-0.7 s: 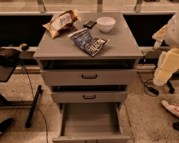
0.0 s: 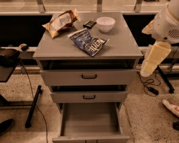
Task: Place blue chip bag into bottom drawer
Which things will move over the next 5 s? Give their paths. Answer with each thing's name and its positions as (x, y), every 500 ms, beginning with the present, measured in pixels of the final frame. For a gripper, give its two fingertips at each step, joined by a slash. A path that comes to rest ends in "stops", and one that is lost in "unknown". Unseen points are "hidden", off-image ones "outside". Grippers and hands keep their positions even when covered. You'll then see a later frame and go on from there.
blue chip bag: (88, 42) (88, 42) (88, 42) (88, 42) (87, 43) (86, 44) (86, 42) (85, 37) (83, 44) (82, 54) (80, 64)
robot gripper: (145, 75)/(143, 32) (114, 64)/(117, 28) (84, 53)/(91, 24) (79, 57)/(88, 31) (80, 54)/(87, 37) (82, 51)/(85, 42) (84, 47)/(85, 43) (83, 42)/(84, 38) (82, 48)/(83, 42) (81, 59)/(82, 51) (79, 68)/(80, 61)

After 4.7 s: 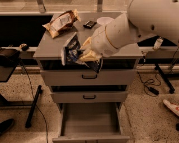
blue chip bag: (80, 54) (80, 68) (81, 82) (82, 93) (83, 103) (83, 105) (84, 107) (83, 113) (85, 115) (86, 116) (86, 117)
robot gripper: (79, 59)/(80, 51) (79, 72)/(80, 65) (79, 86)/(81, 79) (80, 96)/(82, 90) (82, 106)/(83, 101) (81, 107)/(83, 102) (82, 109)/(84, 104) (82, 115)/(83, 110) (84, 117)/(85, 113) (84, 118)/(86, 113) (85, 118)/(87, 114)

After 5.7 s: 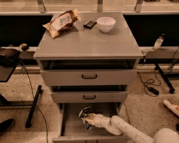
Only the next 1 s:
blue chip bag: (86, 118) (83, 122) (77, 130)
robot gripper: (84, 119)/(87, 115) (83, 123)/(88, 111) (81, 129)/(90, 107)

